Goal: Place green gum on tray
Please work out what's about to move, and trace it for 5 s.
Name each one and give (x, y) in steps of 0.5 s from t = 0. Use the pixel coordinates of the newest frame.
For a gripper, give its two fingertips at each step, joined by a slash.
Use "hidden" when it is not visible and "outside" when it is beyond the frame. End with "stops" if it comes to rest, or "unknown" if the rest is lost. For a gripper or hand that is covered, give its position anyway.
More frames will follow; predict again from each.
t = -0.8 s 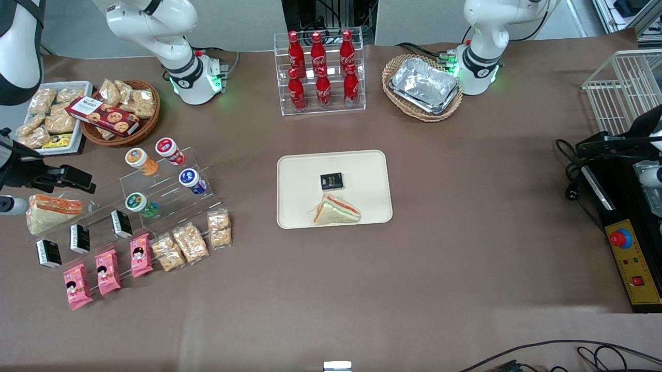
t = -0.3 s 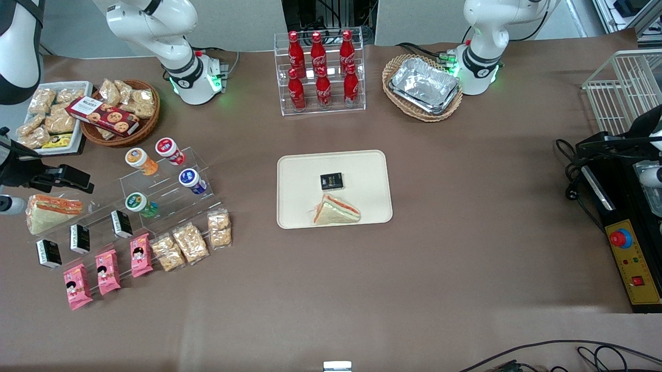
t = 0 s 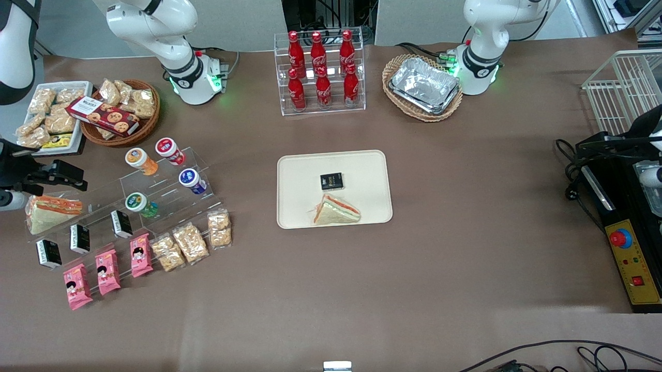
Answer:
green gum bottle with white lid: (142, 205) (142, 205) (142, 205) (142, 205) (142, 205) (142, 205) (142, 205) (119, 183) (95, 162) (149, 135) (226, 139)
gripper: (46, 192)/(87, 186) (56, 197)/(95, 189) (95, 196)/(128, 189) (112, 199)/(142, 191) (118, 203)/(147, 195) (127, 204)/(146, 198) (126, 202)/(144, 197) (90, 192)/(110, 186) (62, 163)/(85, 156) (136, 125)/(159, 122) (213, 127)/(234, 128)

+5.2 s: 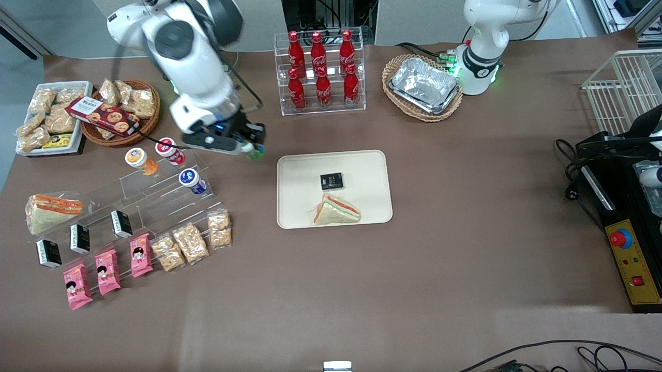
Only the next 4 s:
green gum bottle with white lid: (250, 149) (281, 164) (291, 174) stops
gripper: (236, 136)/(255, 139) (269, 151)/(285, 155) (278, 163)/(294, 167) (276, 162)/(298, 168) (273, 163)/(298, 169) (263, 156)/(290, 162) (220, 145)/(253, 148) (131, 158)/(169, 157) (58, 171)/(96, 173)

